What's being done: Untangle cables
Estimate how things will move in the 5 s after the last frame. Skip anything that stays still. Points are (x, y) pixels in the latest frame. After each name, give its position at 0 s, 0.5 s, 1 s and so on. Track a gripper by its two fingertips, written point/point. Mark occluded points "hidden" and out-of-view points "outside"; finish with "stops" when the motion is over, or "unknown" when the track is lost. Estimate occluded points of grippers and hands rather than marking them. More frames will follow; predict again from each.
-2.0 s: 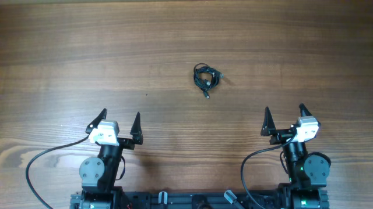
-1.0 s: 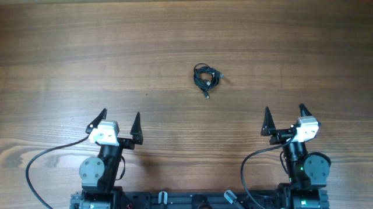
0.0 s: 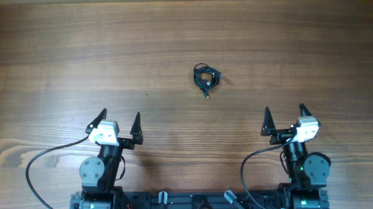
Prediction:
tangled black cable bundle: (207, 78) (207, 78) (207, 78) (207, 78) (207, 78) (207, 78) (207, 78) (206, 78) (201, 82) (188, 98) (185, 101)
robot's left gripper: (107, 109)/(138, 113) (107, 109)/(138, 113) (107, 109)/(138, 113) (105, 103)/(137, 109) (116, 89)/(144, 92) (140, 84)/(160, 83) (174, 77)/(189, 71) (183, 74)/(203, 69) (194, 78)/(194, 78) (163, 100)/(182, 84) (162, 99)/(177, 94)

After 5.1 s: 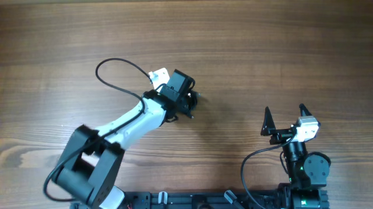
tangled black cable bundle: (185, 101) (178, 100) (177, 110) (185, 122) (189, 122) (197, 121) (202, 113) (201, 102) (197, 94) (183, 92) (179, 93)
robot's left gripper: (164, 99)/(176, 95) (165, 100)/(165, 100) (163, 104)/(164, 104) (175, 112)/(175, 112) (180, 113)/(180, 114) (195, 110)/(195, 110) (182, 88)/(198, 102) (176, 104)/(196, 105) (198, 101)/(199, 101) (166, 84)/(166, 85) (186, 98)/(186, 98)
robot's right gripper: (267, 107)/(299, 104) (267, 107)/(299, 104) (270, 107)/(303, 104) (248, 118)/(263, 112) (240, 114)/(249, 110) (204, 130)/(204, 126) (199, 120)/(200, 119) (203, 106)/(204, 106) (203, 108)/(205, 108) (219, 92)/(220, 91) (205, 97)/(205, 98)

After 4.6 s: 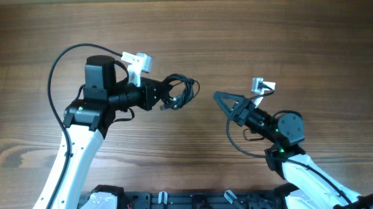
tangled black cable bundle: (180, 92) (179, 93) (180, 95) (197, 106) (207, 108) (205, 115) (204, 122) (205, 123) (205, 124) (186, 103) (191, 106)
robot's left gripper: (169, 86)/(169, 87) (190, 97)/(190, 98) (169, 88)/(169, 89) (195, 104)/(196, 105) (173, 89)/(184, 94) (177, 98)/(185, 111) (187, 101)/(191, 116) (198, 108)/(200, 115) (198, 107)/(200, 115) (176, 92)/(176, 92) (175, 95)/(176, 95)
robot's right gripper: (214, 95)/(215, 94) (204, 102)/(204, 102) (226, 91)/(231, 87) (209, 112)/(209, 104) (209, 105)/(209, 105) (207, 111)/(207, 110) (205, 120)/(205, 119) (205, 120)/(205, 119) (205, 121)/(205, 121) (205, 118)/(206, 110) (212, 95)/(215, 94)

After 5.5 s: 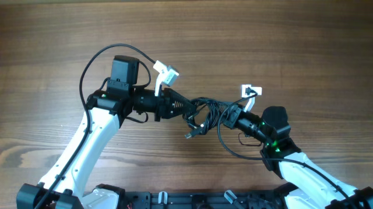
tangled black cable bundle: (203, 116) (206, 87) (220, 92) (211, 81) (198, 91) (194, 103) (201, 106) (207, 107) (209, 107) (212, 107) (214, 106)
robot's left gripper: (194, 107)/(194, 107) (194, 86)/(194, 86) (208, 94)/(208, 94) (199, 83)/(199, 83) (187, 90)/(188, 89) (190, 99)/(190, 99) (187, 98)/(188, 98) (198, 101)/(199, 101) (203, 103)/(204, 104) (201, 99)/(202, 99) (212, 100)/(213, 101)
robot's right gripper: (211, 103)/(211, 103) (218, 96)/(222, 95) (225, 80)/(228, 85) (215, 93)/(224, 96) (224, 108)/(226, 104) (217, 99)/(221, 100) (202, 103)/(205, 104) (202, 101)/(204, 103) (205, 99)/(206, 101) (208, 98)/(208, 98) (227, 98)/(227, 98)

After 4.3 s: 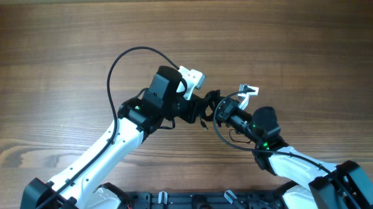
tangled black cable bundle: (212, 107) (214, 106) (215, 105) (224, 104) (219, 95) (219, 95) (218, 101) (216, 101) (213, 103) (211, 102) (208, 101)
robot's left gripper: (207, 104)/(207, 104) (207, 98)/(207, 98) (199, 96)/(199, 96) (224, 101)/(224, 101) (200, 86)/(201, 86) (214, 95)/(215, 95) (210, 98)/(215, 99) (205, 100)/(205, 101) (210, 104)/(210, 105) (217, 112)/(217, 112) (199, 99)/(199, 99)
robot's right gripper: (206, 97)/(206, 97) (220, 100)/(220, 100) (235, 91)/(234, 91) (237, 92)/(237, 97) (238, 92)/(241, 101) (219, 100)/(219, 103) (217, 105)/(218, 105) (225, 103)/(227, 104) (221, 107)/(221, 108) (218, 105)/(218, 105) (225, 103)/(225, 103)

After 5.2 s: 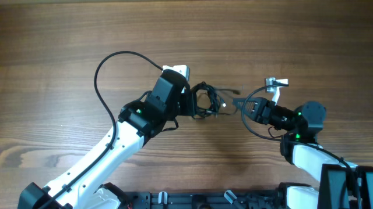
tangled black cable bundle: (207, 100) (184, 78) (204, 92) (220, 104) (226, 110) (216, 110) (191, 106) (203, 107) (222, 114) (222, 124) (221, 122)
robot's left gripper: (194, 96)/(194, 96) (164, 81)/(164, 80) (205, 97)/(206, 97) (221, 107)/(222, 107) (223, 107)/(223, 107) (220, 108)/(220, 108) (191, 102)/(191, 102) (191, 83)/(191, 83) (213, 107)/(213, 107) (215, 115)/(215, 115) (204, 100)/(204, 100)
robot's right gripper: (234, 101)/(234, 101) (234, 107)/(234, 107) (234, 111)/(233, 107) (233, 99)/(231, 99) (229, 97)/(228, 98) (224, 98)/(224, 98) (242, 90)/(242, 90) (270, 83)/(270, 84) (245, 98)/(247, 91) (237, 105)/(238, 94) (236, 70)/(241, 60)

